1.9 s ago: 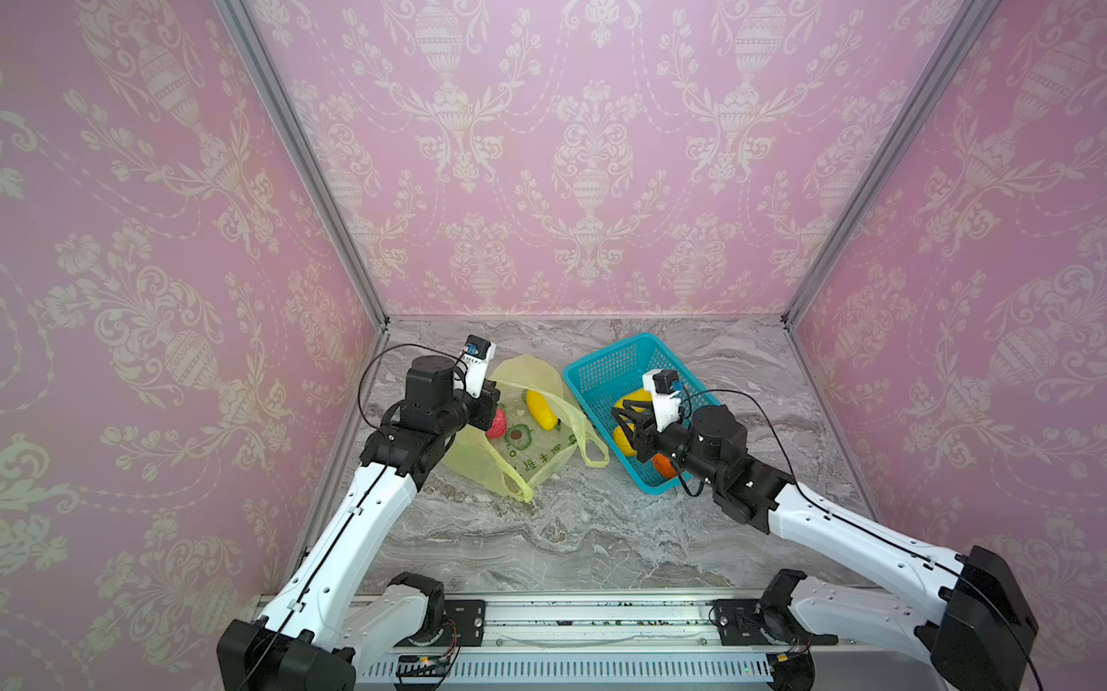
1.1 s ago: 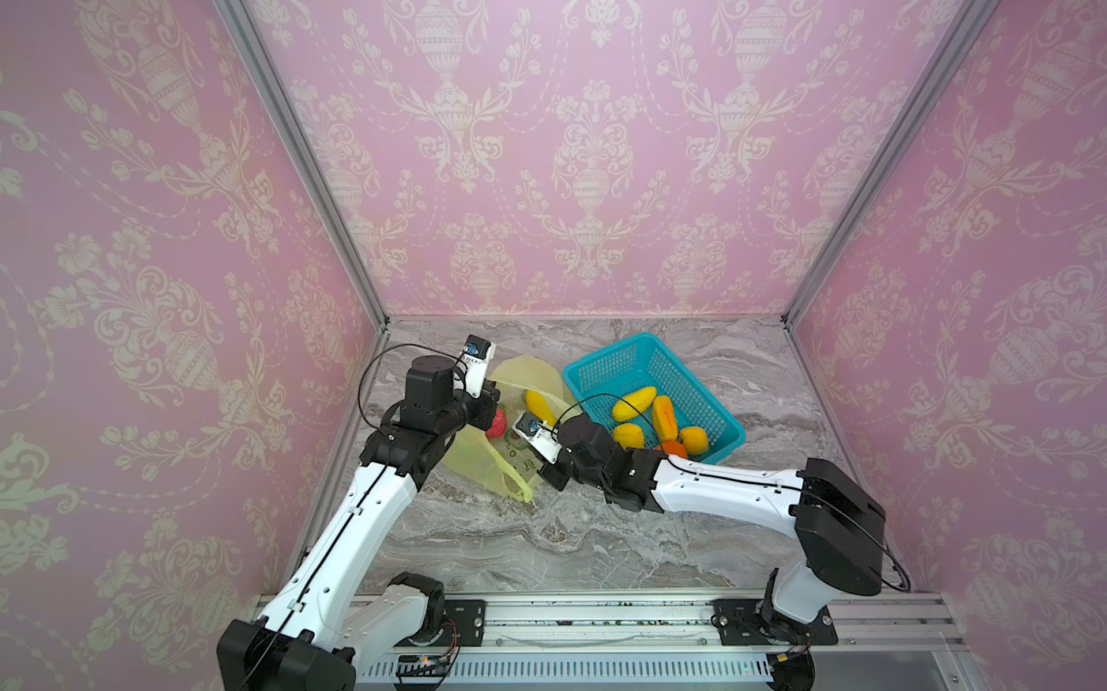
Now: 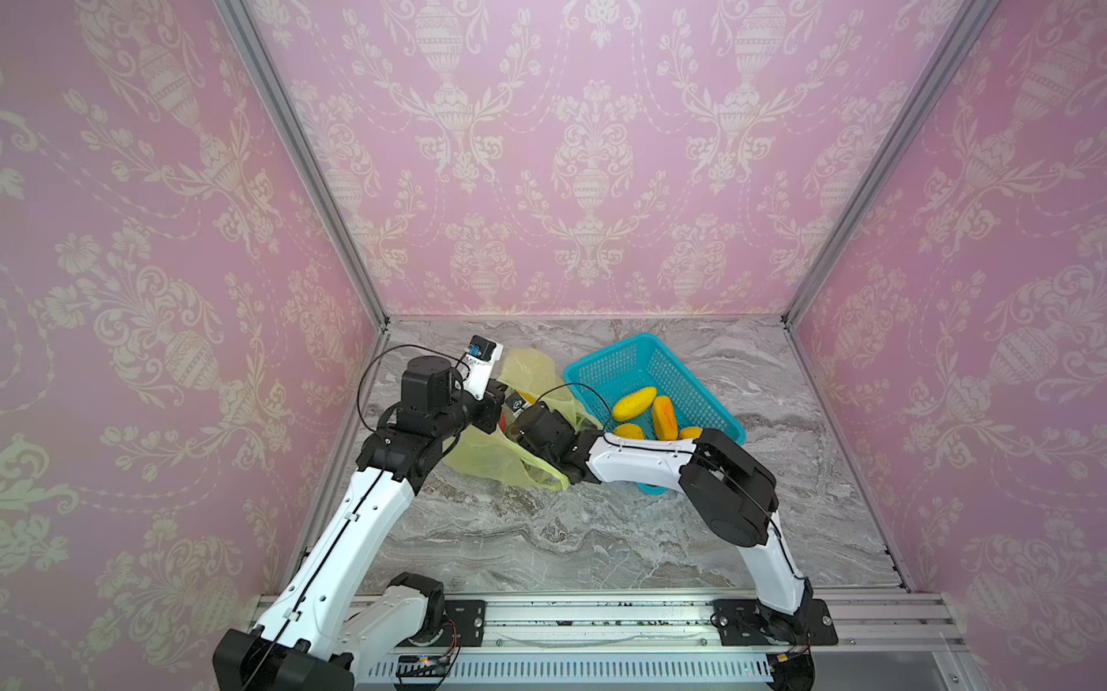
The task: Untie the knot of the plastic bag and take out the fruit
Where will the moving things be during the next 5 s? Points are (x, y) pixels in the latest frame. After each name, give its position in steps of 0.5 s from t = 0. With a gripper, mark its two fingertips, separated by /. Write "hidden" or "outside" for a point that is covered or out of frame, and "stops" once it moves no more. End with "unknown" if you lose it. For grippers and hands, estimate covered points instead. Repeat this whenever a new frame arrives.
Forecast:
long yellow fruit: (531, 404) (532, 406) (533, 408) hidden hidden hidden hidden (522, 439) (575, 421) (662, 391) (659, 396)
pink-red round fruit: (498, 420) (497, 420) (499, 421) (506, 423) (512, 425) stops
robot's left gripper: (506, 384)/(506, 384) (506, 384)/(506, 384) (505, 383)/(505, 383) (508, 384)/(508, 385) (509, 385)/(509, 385) (509, 385)/(509, 385) (503, 382)/(503, 382) (496, 382)/(496, 382) (489, 383)/(489, 383) stops
robot's right gripper: (527, 430)/(545, 414) (530, 429)/(550, 411) (516, 452)/(529, 440) (504, 437)/(524, 423) (537, 435)/(560, 424) (546, 428)/(558, 423) (539, 434)/(550, 428) (532, 449)/(541, 441) (559, 446)/(569, 436) (668, 395)/(679, 395) (653, 407)/(663, 408)

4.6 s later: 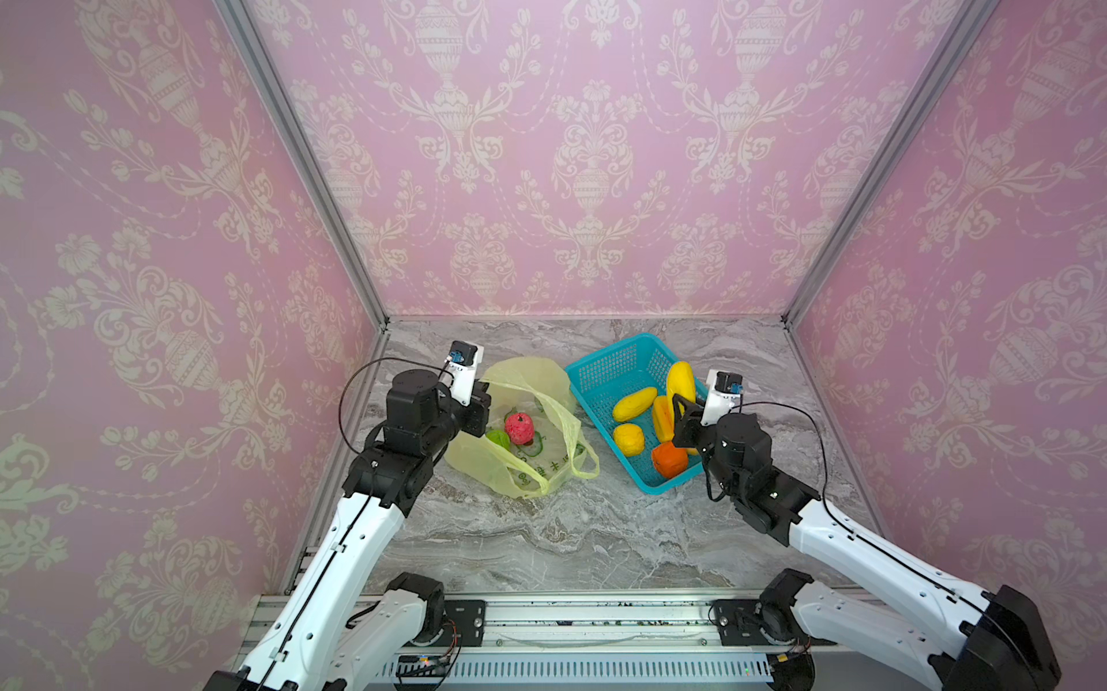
long yellow fruit: (680, 385) (654, 399) (649, 399) (623, 406) (608, 414) stops
robot's right gripper: (674, 397)/(685, 397) (650, 406)/(660, 407) (645, 406)/(655, 406) (619, 408)/(628, 408) (603, 414)/(619, 414) (615, 407)/(636, 407) (590, 426)/(603, 416) (544, 459)/(553, 445) (530, 447)/(536, 439) (511, 454)/(517, 448) (510, 445)/(525, 432)

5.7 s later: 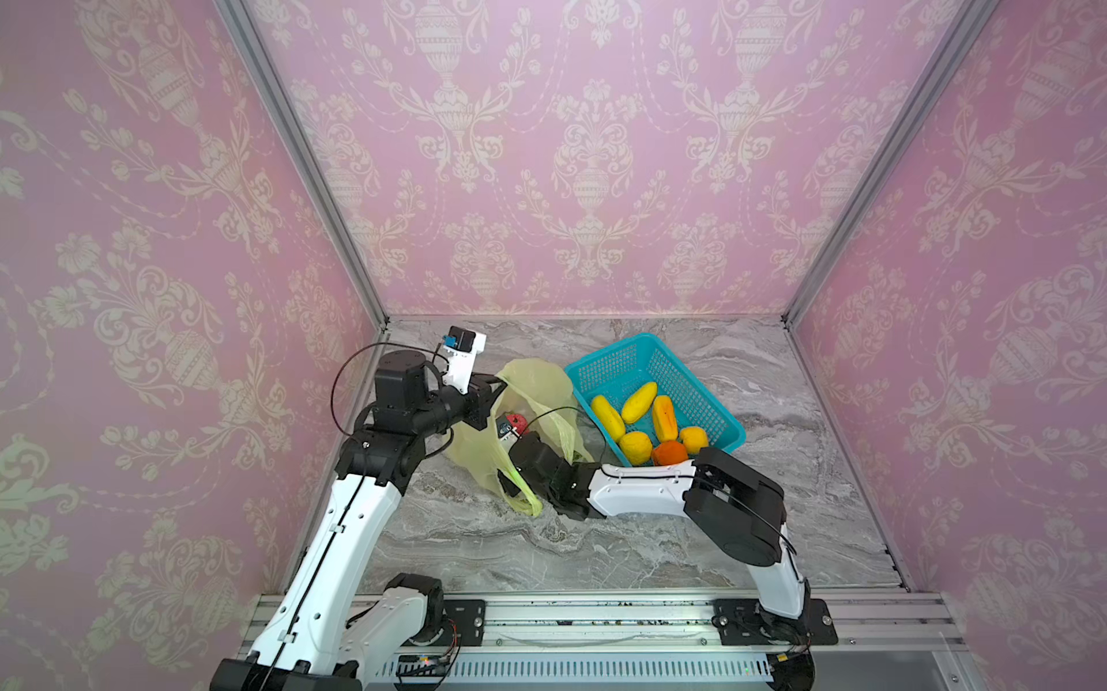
pink-red round fruit: (514, 425) hidden hidden hidden hidden hidden (536, 435) stops
robot's left gripper: (507, 380)/(508, 381) (518, 384)/(518, 384) (523, 387)/(523, 388) (538, 396)/(539, 397) (541, 397)/(542, 399) (545, 401)/(546, 402) (532, 396)/(533, 397) (512, 390)/(513, 390) stops
robot's right gripper: (485, 463)/(512, 440) (511, 448)/(540, 434) (529, 437)/(563, 425) (508, 444)/(535, 428) (497, 469)/(523, 443) (470, 444)/(501, 423) (486, 433)/(512, 421) (505, 441)/(514, 436) (500, 449)/(527, 435) (496, 451)/(518, 440) (511, 449)/(534, 438)

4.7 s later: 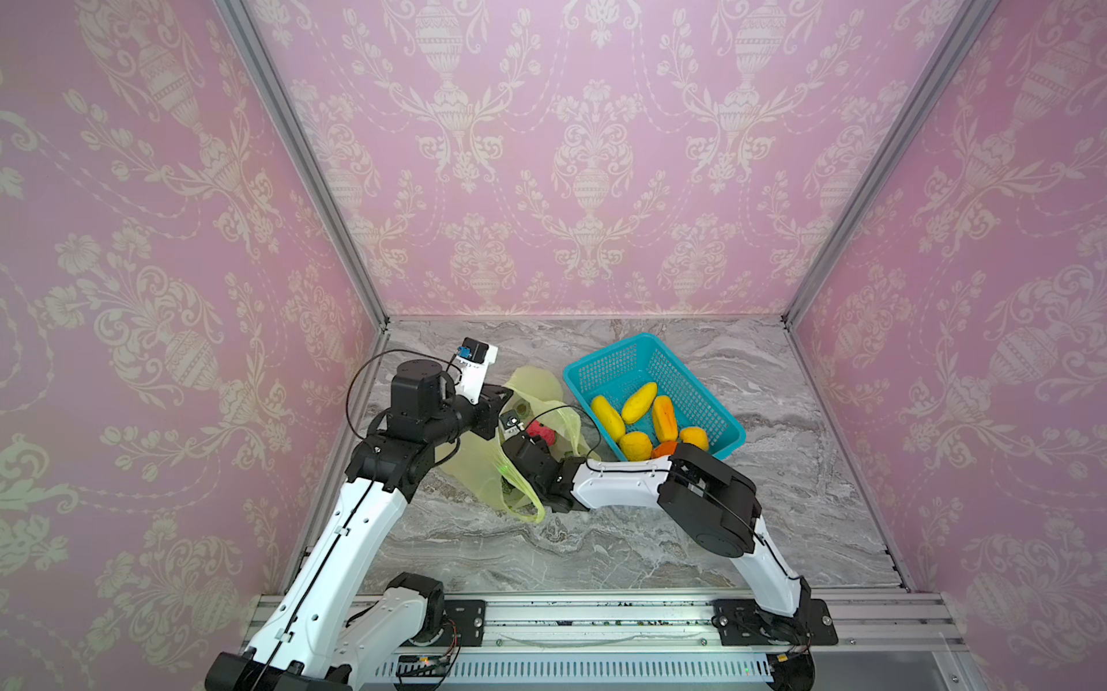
green fruit: hidden (547, 434) (621, 416) (669, 404) hidden (647, 425) stops
robot's right gripper: (500, 453)/(522, 442) (523, 441)/(546, 429) (603, 420)/(628, 411) (653, 406)/(676, 410) (639, 408)/(660, 413) (639, 406)/(670, 410) (605, 432)/(622, 421) (546, 459)/(553, 449) (523, 464)/(530, 454) (513, 457)/(526, 439) (516, 444)/(541, 418)

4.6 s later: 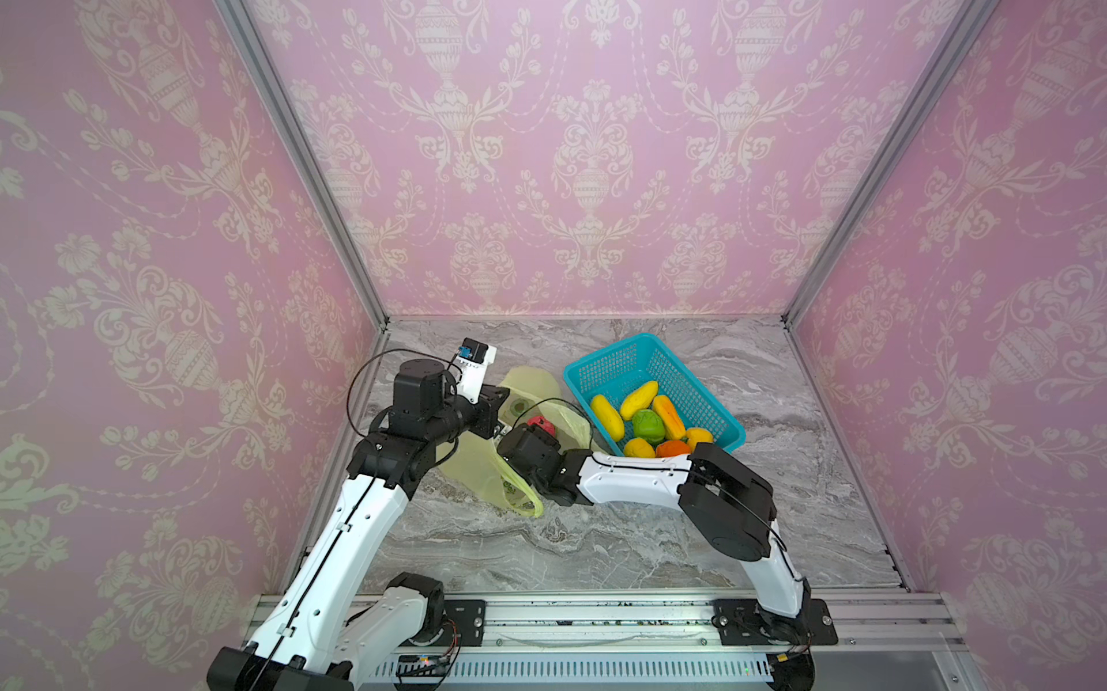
yellow-green plastic bag: (514, 439) (514, 439) (517, 435) (512, 434) (509, 426) (509, 423) (509, 423) (509, 423) (507, 419) (502, 404) (496, 389)
pink-red round fruit: (540, 428) (534, 425) hidden (541, 435) (579, 425) (658, 396) (632, 403) stops
robot's left gripper: (507, 392)/(509, 393) (519, 394)/(521, 395) (519, 394)/(521, 395) (502, 390)/(505, 391) (487, 389)/(491, 389) (487, 389)/(490, 390) (487, 390)/(490, 391) (486, 389)/(490, 390) (484, 384)/(487, 385) (486, 339)/(487, 338) (471, 342)/(510, 336)
robot's right gripper: (511, 452)/(529, 429) (523, 440)/(549, 417) (527, 434)/(544, 421) (534, 445)/(552, 429) (558, 439)/(578, 421) (648, 399)/(669, 399) (618, 410)/(639, 409) (609, 404)/(636, 404) (610, 410)/(642, 408) (624, 402)/(659, 399) (631, 399)/(667, 396)

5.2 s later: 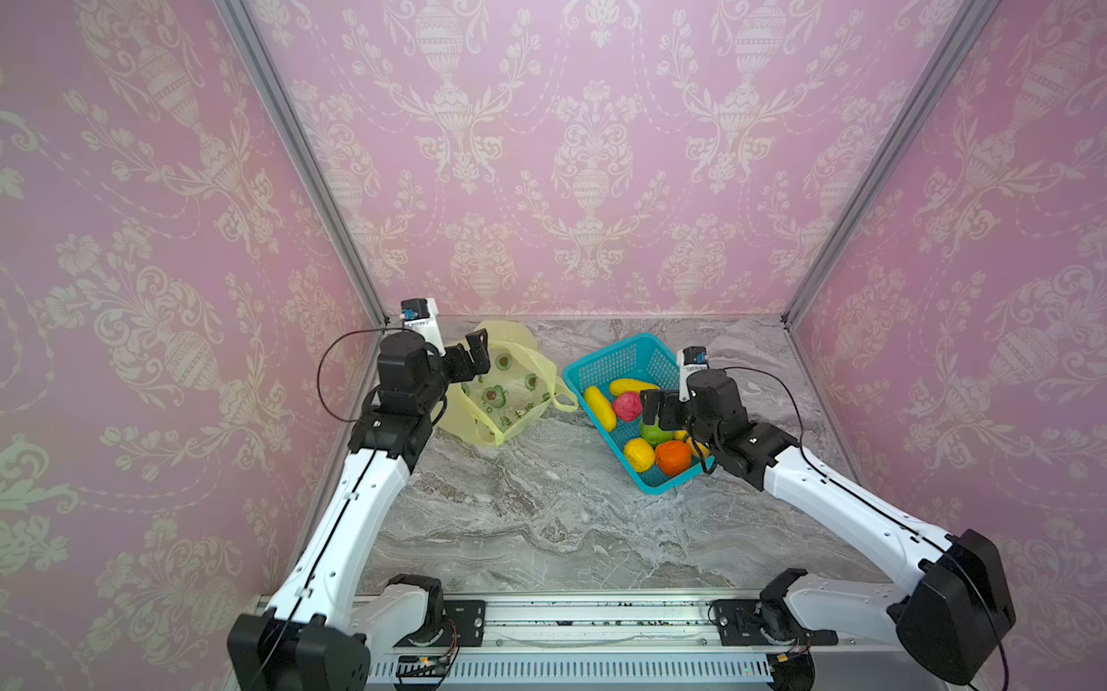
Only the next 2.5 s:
blue plastic basket: (654, 411) (654, 411) (647, 410) (636, 411) stops
green fruit: (656, 428) (656, 428) (648, 427) (636, 428) stops
long orange fruit: (675, 416) (675, 416) (668, 416) (657, 417) stops
yellow lemon: (640, 454) (640, 454) (634, 455) (619, 458) (605, 461) (605, 461)
round red-orange fruit: (673, 458) (673, 458) (666, 456) (650, 457) (638, 461) (638, 461)
small yellow-orange fruit: (701, 444) (701, 444) (693, 444) (679, 448) (669, 456) (669, 456)
robot's left gripper: (438, 340)/(483, 333) (371, 458)/(415, 432) (386, 449)/(429, 432) (398, 431)/(441, 418) (404, 440)/(446, 429) (420, 417)/(461, 411)
robot's right gripper: (642, 393)/(685, 392) (742, 362)/(789, 379) (749, 411)/(790, 430) (701, 407)/(740, 409) stops

